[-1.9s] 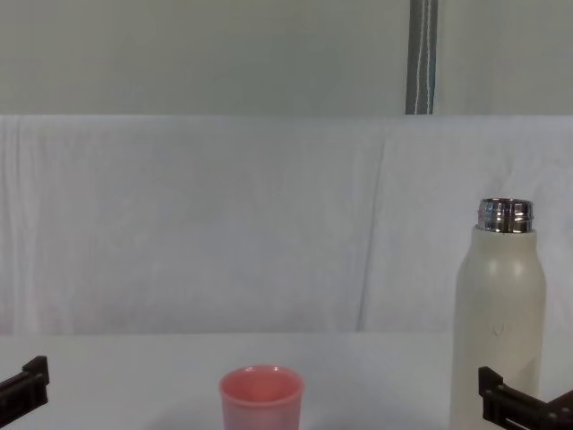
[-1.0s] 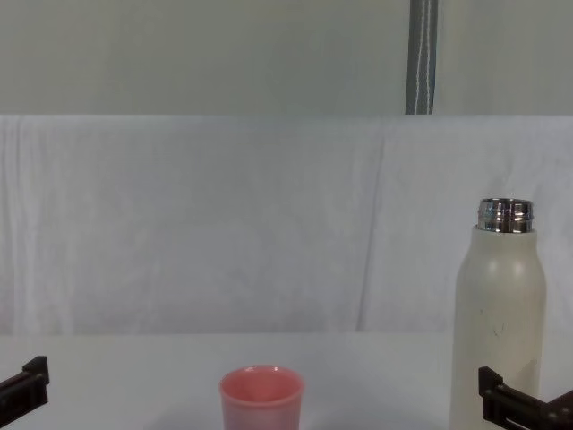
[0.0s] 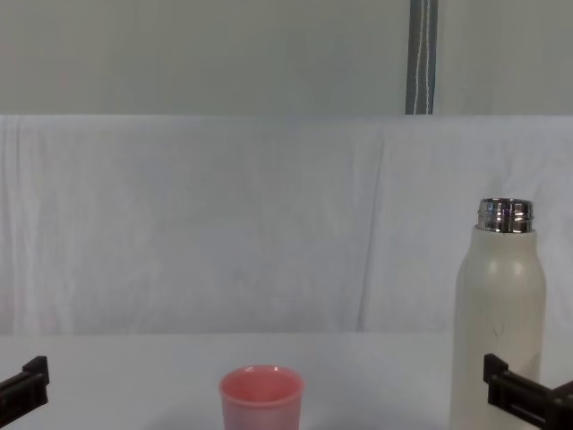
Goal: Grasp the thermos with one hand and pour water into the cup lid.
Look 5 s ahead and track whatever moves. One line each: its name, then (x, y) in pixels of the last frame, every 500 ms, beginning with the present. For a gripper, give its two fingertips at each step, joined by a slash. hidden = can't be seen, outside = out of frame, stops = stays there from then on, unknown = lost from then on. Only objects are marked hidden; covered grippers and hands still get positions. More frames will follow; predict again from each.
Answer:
cream thermos bottle: (498, 340) (498, 340) (498, 340) (498, 340) (495, 340) (491, 339) (488, 339) (488, 339) (488, 339) (487, 336) (483, 317)
robot's right gripper: (487, 355)/outside (478, 349)/(565, 346) (468, 346)/(551, 345) (465, 336)/(545, 336) (461, 329)/(539, 329) (450, 328)/(526, 327) (440, 328)/(515, 326) (435, 337)/(509, 333) (433, 335)/(507, 329) (436, 335)/(506, 331) (436, 329)/(506, 324)

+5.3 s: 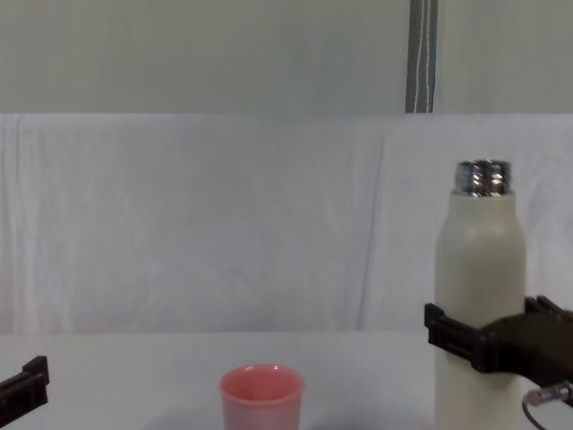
cream thermos bottle: (480, 306) (466, 259) (441, 270) (417, 282) (395, 298) (383, 319) (384, 326) (386, 322) stops
robot's right gripper: (427, 303)/(496, 292) (415, 266)/(481, 236) (386, 260)/(444, 211) (376, 291)/(421, 225) (366, 327)/(402, 257) (356, 348)/(384, 276) (365, 359)/(387, 285) (367, 354)/(384, 279) (371, 351)/(387, 276) (375, 355)/(387, 280) (377, 352)/(385, 277)

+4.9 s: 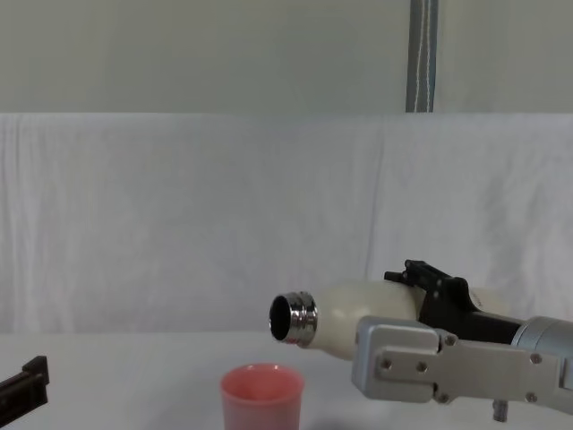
cream thermos bottle: (390, 320) (391, 321) (390, 316) (390, 314) (390, 312) (389, 310) (390, 312) (390, 310) stops
robot's right gripper: (376, 352)/(386, 277) (376, 352)/(384, 277) (377, 348)/(384, 273) (377, 346)/(384, 271) (376, 344)/(383, 269) (375, 342)/(382, 267) (377, 344)/(384, 269) (377, 342)/(384, 267) (377, 340)/(384, 265) stops

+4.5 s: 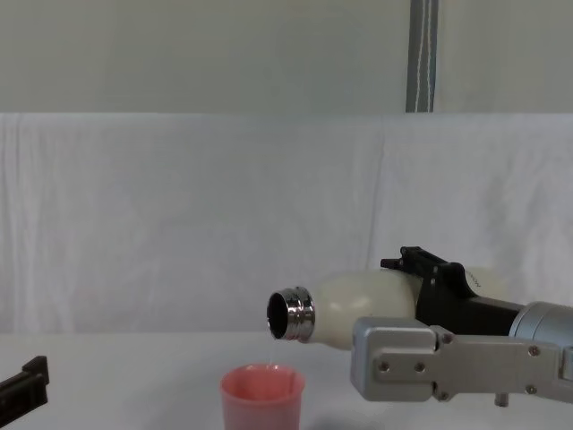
cream thermos bottle: (389, 307) (389, 306) (393, 302) (417, 283) (442, 268) (475, 269) (515, 283) (531, 308) (535, 327) (523, 331) (510, 330)
robot's right gripper: (376, 339)/(383, 264) (375, 338)/(381, 263) (376, 335)/(390, 260) (378, 322)/(413, 254) (398, 279)/(456, 233) (421, 275)/(486, 249) (472, 277)/(541, 265) (491, 296)/(561, 292) (483, 318)/(552, 314) (472, 320)/(540, 315) (455, 322)/(522, 313)

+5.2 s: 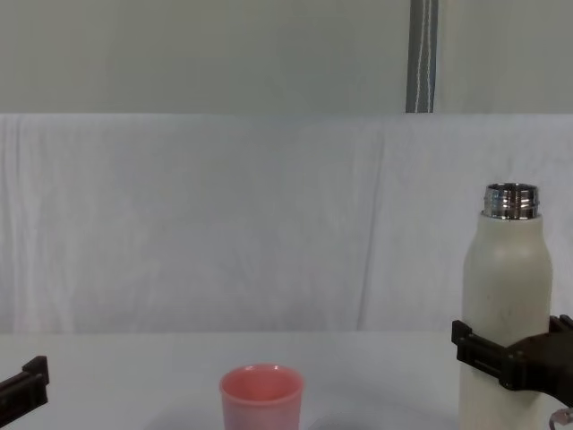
robot's right gripper: (454, 321)/(520, 311) (449, 320)/(514, 311) (445, 322)/(511, 313) (445, 327)/(510, 318) (448, 324)/(513, 316) (449, 324)/(514, 317) (449, 324)/(514, 318) (448, 325)/(516, 317) (450, 324)/(518, 317) (456, 325)/(525, 319) (464, 329)/(534, 324)

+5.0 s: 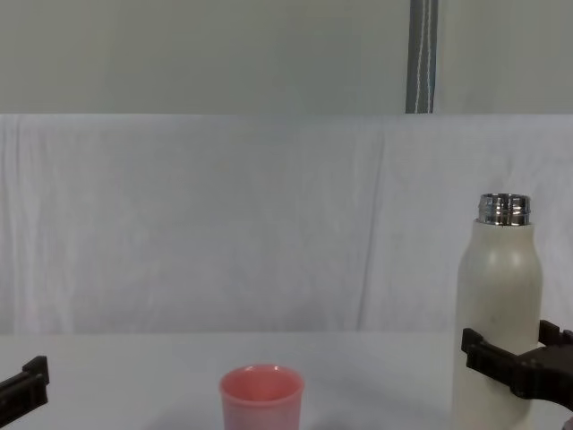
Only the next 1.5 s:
robot's right gripper: (464, 329)/(534, 324) (477, 339)/(550, 336) (487, 375)/(567, 373) (490, 381)/(571, 380)

